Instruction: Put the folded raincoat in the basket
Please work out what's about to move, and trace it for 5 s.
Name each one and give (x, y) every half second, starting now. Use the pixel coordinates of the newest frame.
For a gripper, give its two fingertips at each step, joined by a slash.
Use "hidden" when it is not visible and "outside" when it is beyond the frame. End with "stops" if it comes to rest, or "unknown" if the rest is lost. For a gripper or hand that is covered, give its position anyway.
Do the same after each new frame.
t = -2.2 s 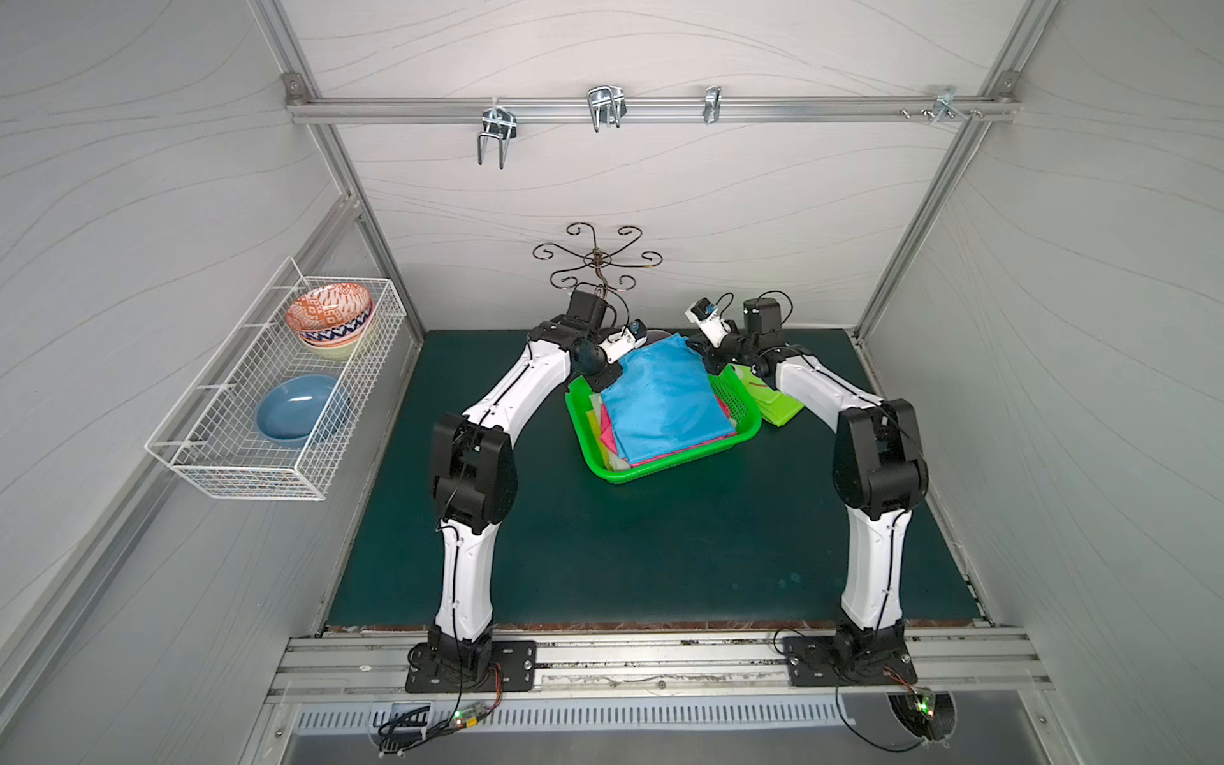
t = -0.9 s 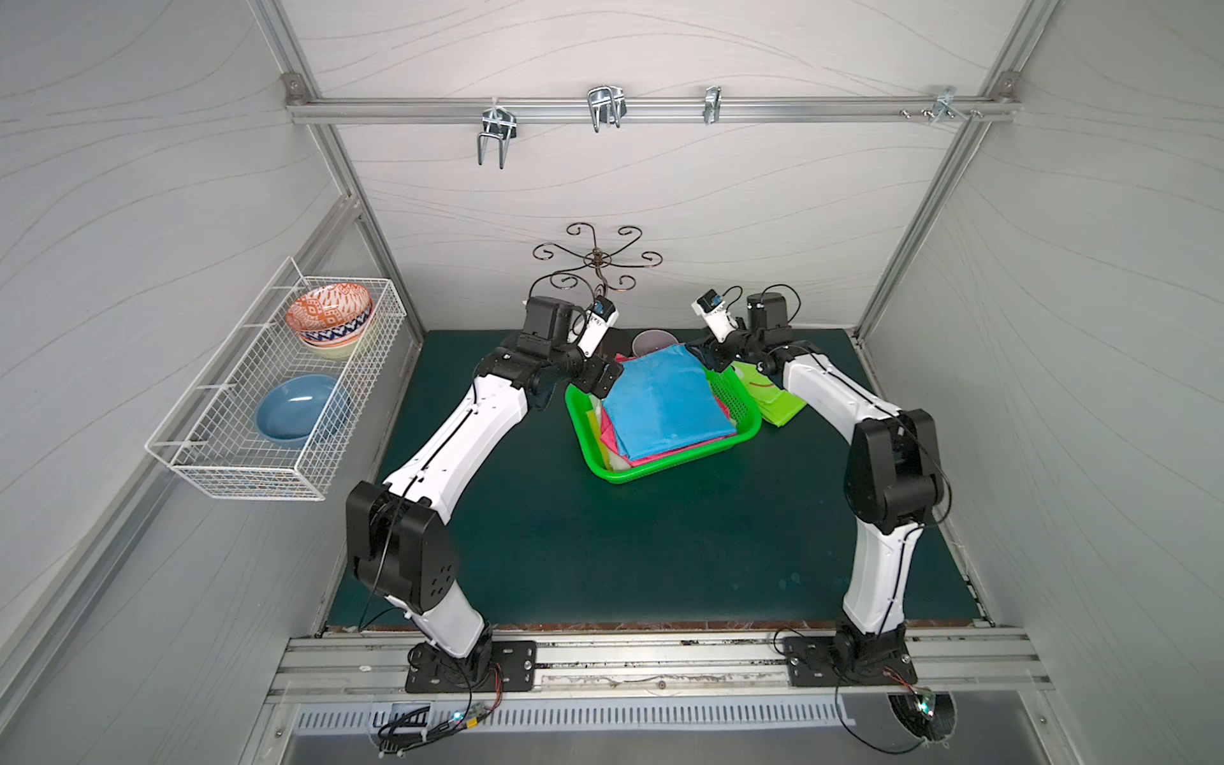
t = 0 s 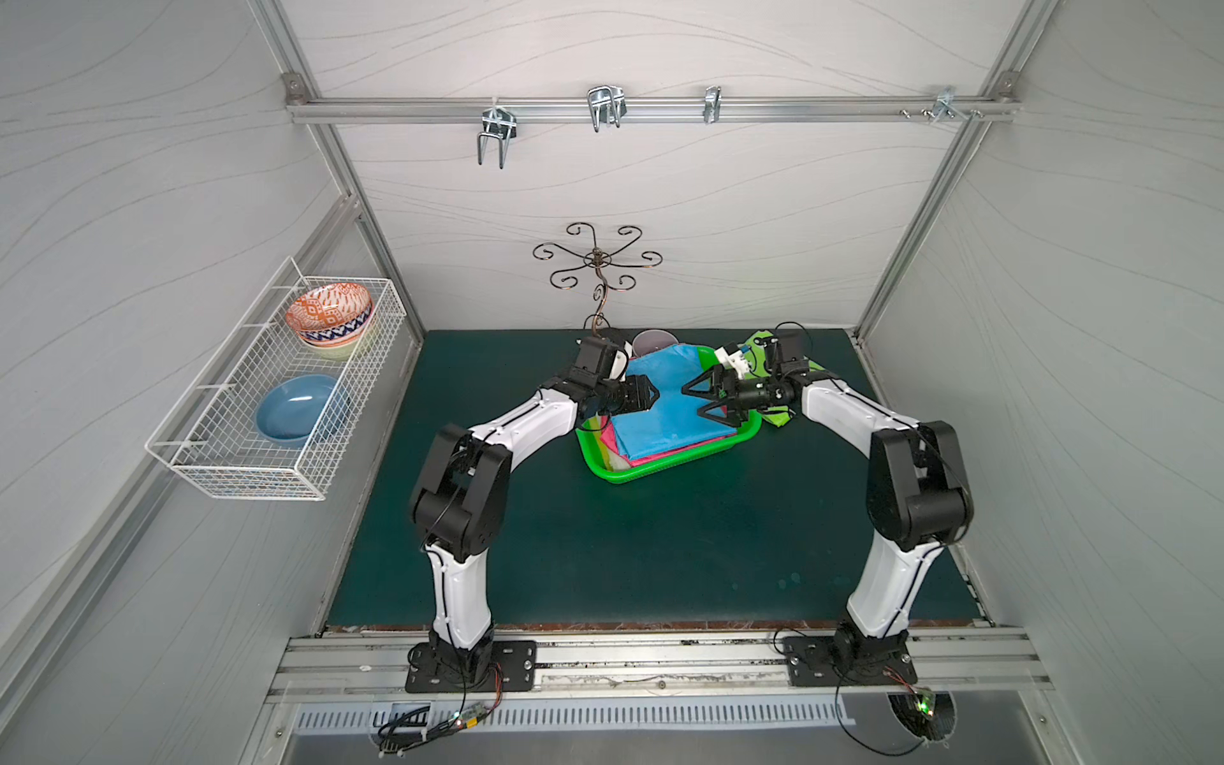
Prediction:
green frog raincoat: (771, 377) (771, 377) (771, 377) (770, 377) (767, 377) (764, 377) (763, 377) (763, 377) (763, 378) (765, 395) (778, 453)
blue folded raincoat: (665, 404) (667, 404) (667, 405) (664, 406) (654, 408) (636, 414) stops
green plastic basket: (667, 415) (667, 415) (667, 415) (666, 415) (657, 417) (638, 422) stops
pink folded raincoat: (665, 409) (667, 409) (667, 409) (666, 410) (656, 412) (639, 416) stops
robot's left gripper: (638, 398)/(660, 395) (619, 417)/(640, 415) (608, 389)/(636, 389) (570, 401)/(607, 395) (560, 411)/(596, 400) (575, 417)/(612, 406) (608, 448)/(648, 443) (599, 444)/(640, 440) (602, 450)/(643, 447) (611, 460)/(651, 458) (622, 468)/(662, 467)
robot's right gripper: (682, 391)/(698, 410) (690, 398)/(705, 420) (706, 380)/(731, 398) (741, 392)/(771, 406) (717, 411)/(731, 412) (714, 416)/(740, 418) (769, 402)/(801, 409) (763, 403)/(793, 399) (766, 415)/(780, 410) (761, 431)/(761, 431) (748, 508)/(757, 510)

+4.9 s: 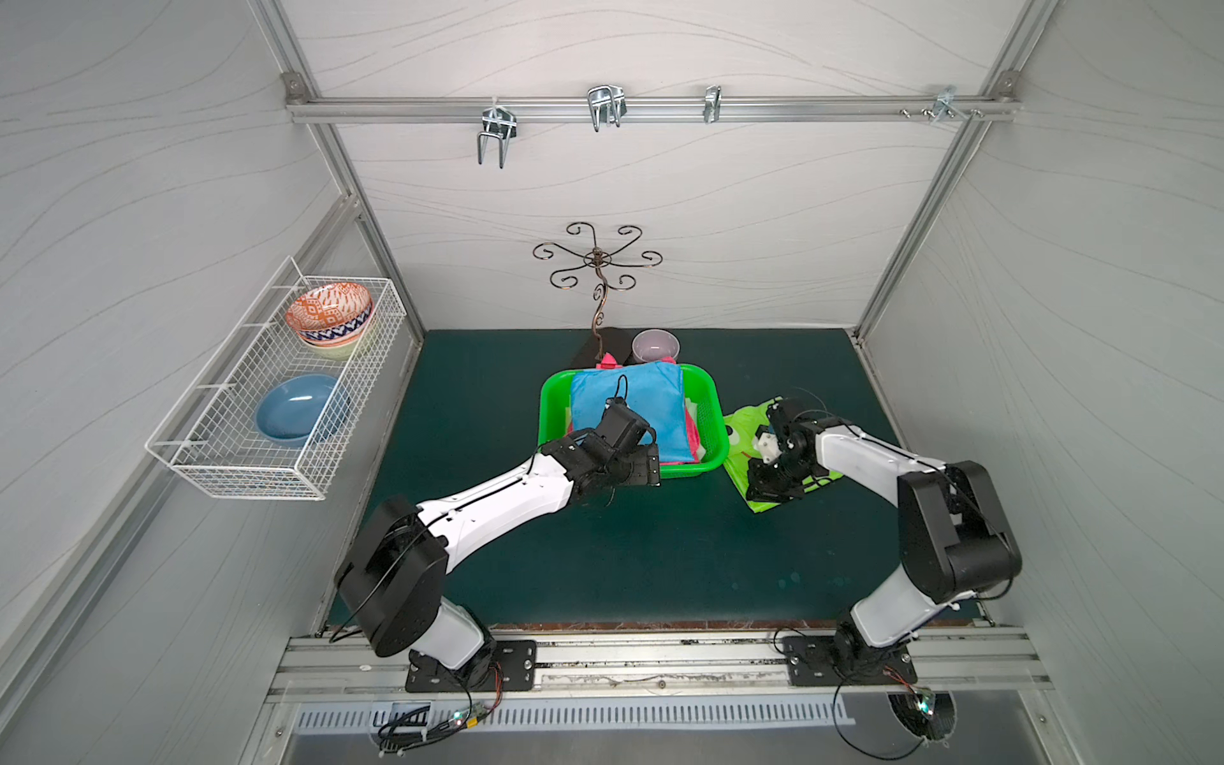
green frog raincoat: (778, 453) (776, 452) (774, 454) (772, 455) (772, 455) (771, 455) (762, 453) stops
blue folded raincoat: (629, 415) (627, 415) (618, 414) (601, 413) (594, 412) (587, 412) stops
green plastic basket: (633, 423) (630, 422) (617, 421) (598, 421) (590, 421) (582, 421) stops
pink folded raincoat: (635, 417) (632, 417) (621, 416) (602, 415) (595, 415) (587, 415) stops
robot's left gripper: (619, 466)/(659, 465) (632, 481)/(671, 485) (627, 483)/(666, 488) (610, 485)/(652, 488) (634, 488)/(674, 494) (662, 483)/(702, 495) (672, 482)/(712, 493) (682, 480)/(719, 492) (653, 427)/(695, 441) (630, 441)/(669, 450) (653, 442)/(690, 450)
robot's right gripper: (750, 496)/(756, 497) (745, 484)/(760, 491) (736, 444)/(749, 449) (681, 436)/(694, 438) (764, 444)/(789, 453) (808, 417)/(835, 434) (792, 451)/(812, 472) (791, 480)/(814, 498) (781, 503)/(798, 528) (783, 492)/(790, 507) (793, 492)/(793, 492)

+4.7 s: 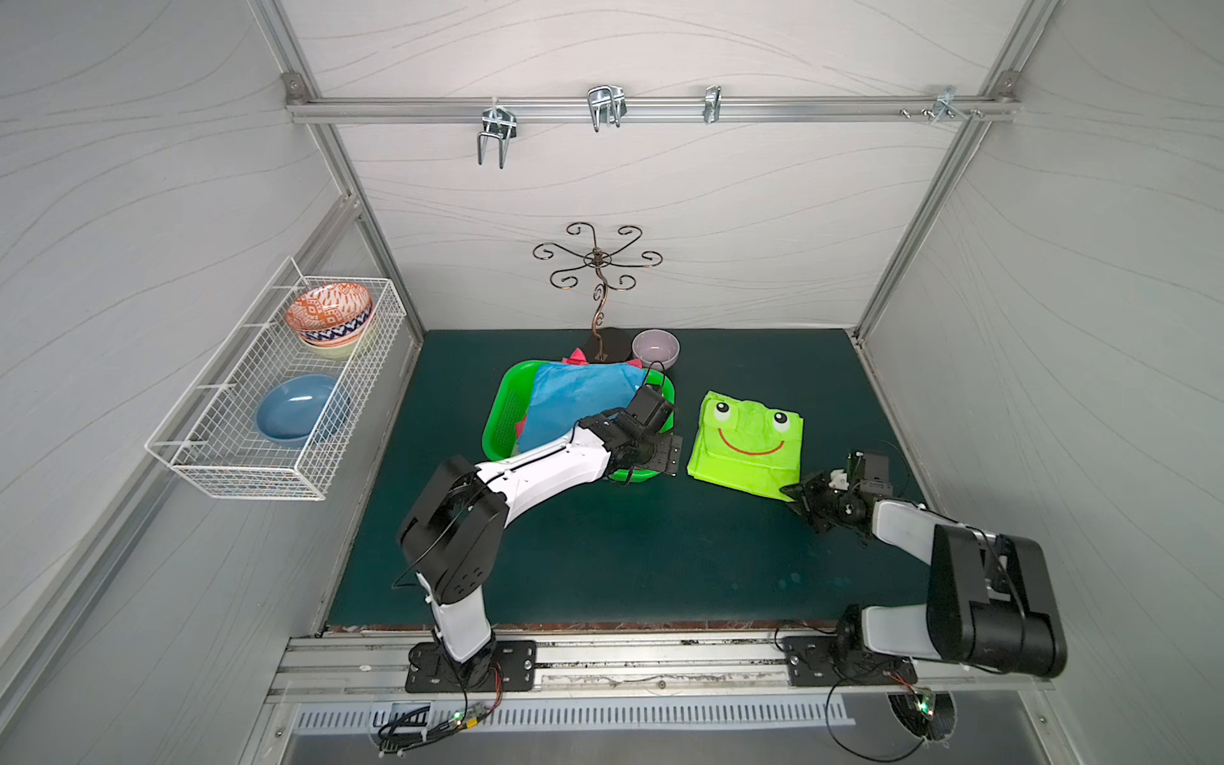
green frog raincoat: (748, 448) (755, 451) (757, 481) (750, 503) (749, 518) (754, 519) (755, 520) (755, 518) (757, 519) (763, 520) (744, 542)
blue folded raincoat: (581, 411) (583, 411) (602, 411) (635, 409) (633, 409) stops
green plastic basket: (578, 421) (579, 421) (599, 420) (635, 419) stops
pink folded raincoat: (583, 415) (585, 415) (603, 414) (635, 411) stops
robot's left gripper: (636, 445)/(674, 454) (663, 437)/(699, 445) (688, 427)/(722, 435) (716, 406)/(751, 418) (670, 435)/(707, 447) (665, 507)/(700, 521) (680, 487)/(713, 497) (686, 476)/(718, 479) (708, 477)/(733, 478) (726, 478)/(727, 478) (708, 495)/(708, 496)
robot's right gripper: (786, 490)/(790, 501) (798, 498)/(798, 498) (799, 538)/(799, 538) (788, 553)/(788, 553) (792, 564)/(794, 566) (793, 527)/(820, 550) (806, 488)/(833, 516) (803, 496)/(830, 522) (800, 503)/(817, 527) (805, 503)/(818, 523) (796, 473)/(840, 496)

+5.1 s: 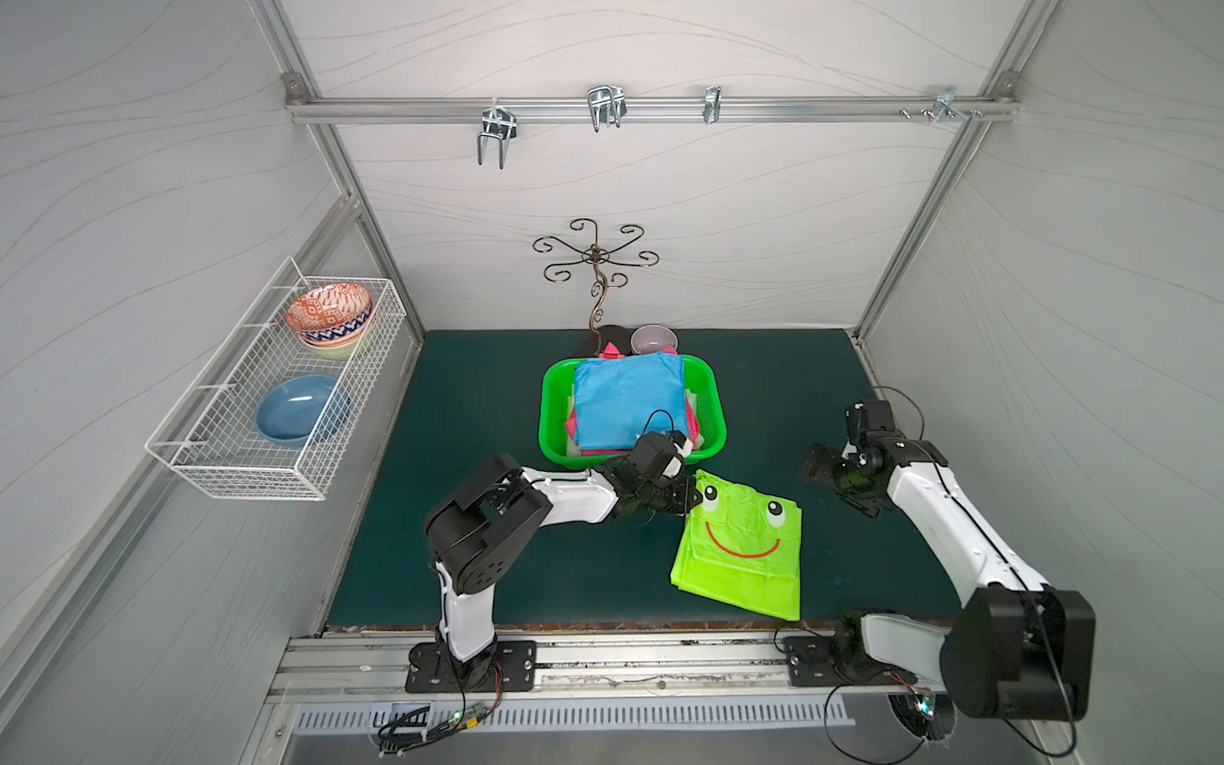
green frog raincoat: (740, 547) (712, 564) (683, 541) (673, 545) (654, 539) (652, 539) (653, 539) (664, 532) (682, 518) (679, 475) (622, 422)
robot's left gripper: (703, 500)/(703, 500) (679, 511)/(680, 511) (650, 495)/(650, 495) (632, 502)/(632, 502) (614, 501)/(614, 501) (614, 499)/(614, 499) (615, 499)/(615, 499) (616, 503)/(623, 504) (598, 487)/(635, 488) (553, 464)/(595, 450) (509, 460)/(549, 434)
robot's right gripper: (804, 471)/(850, 496) (771, 510)/(802, 539) (745, 519)/(763, 544) (720, 520)/(735, 538) (710, 501)/(732, 507) (700, 510)/(717, 514) (697, 522)/(709, 529) (706, 522)/(706, 522) (717, 499)/(717, 499) (704, 448)/(704, 448) (646, 402)/(646, 401)

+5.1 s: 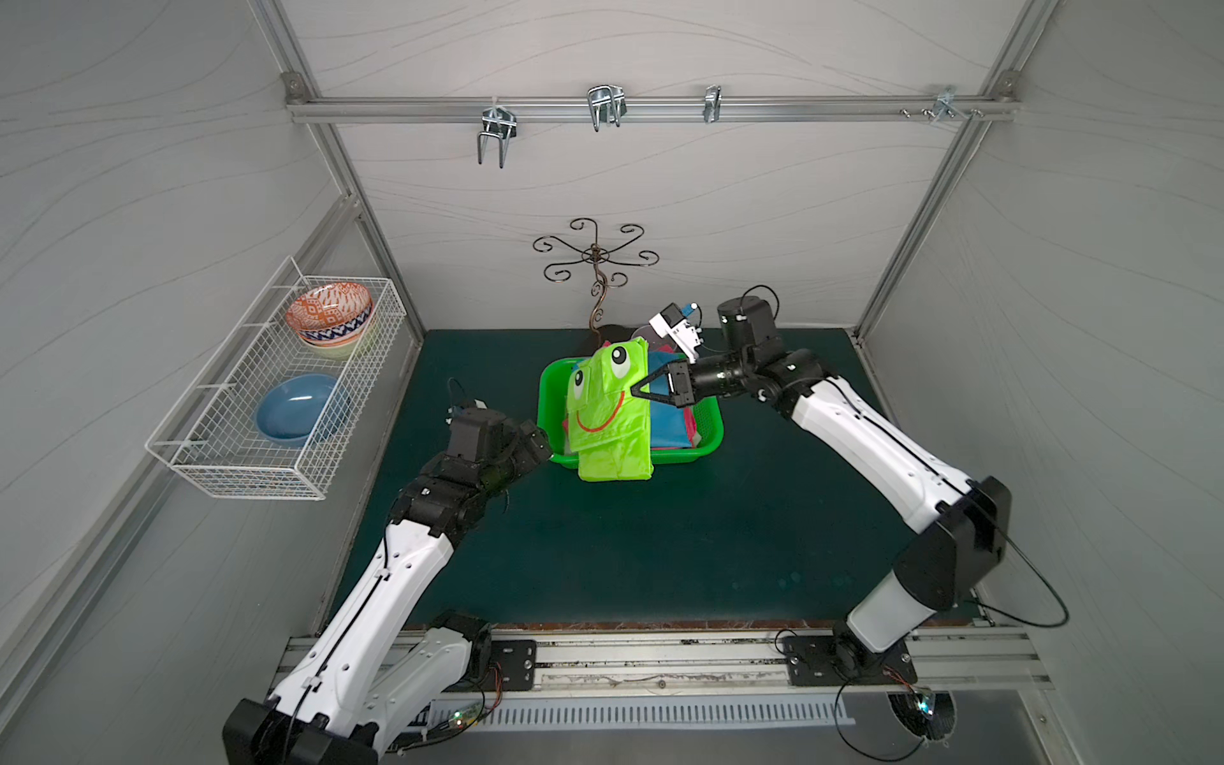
green frog raincoat: (608, 411) (593, 377) (614, 398) (617, 402) (619, 406) (621, 407) (623, 407) (642, 423) (660, 438) stops
blue folded raincoat: (629, 400) (629, 400) (629, 400) (629, 400) (629, 400) (629, 400) (631, 401) (650, 419) (669, 436) stops
green plastic basket: (629, 411) (629, 411) (629, 411) (629, 411) (629, 411) (629, 411) (631, 411) (648, 426) (665, 442) stops
pink folded raincoat: (631, 405) (631, 405) (631, 405) (631, 405) (631, 405) (631, 405) (634, 405) (654, 421) (673, 436) stops
robot's left gripper: (503, 461)/(544, 434) (498, 449)/(542, 427) (516, 455)/(559, 435) (524, 454)/(566, 434) (525, 448)/(568, 429) (506, 426)/(549, 408) (480, 416)/(527, 399) (462, 425)/(511, 409) (477, 425)/(526, 425) (480, 429)/(527, 431) (472, 441)/(517, 438)
robot's right gripper: (631, 391)/(632, 391) (623, 356)/(623, 356) (656, 386)/(656, 386) (666, 391)/(666, 391) (661, 398)/(669, 400) (680, 376)/(704, 376) (709, 429)/(737, 429) (734, 482)/(764, 484) (759, 451)/(806, 456) (792, 421)/(841, 424) (766, 449)/(808, 445)

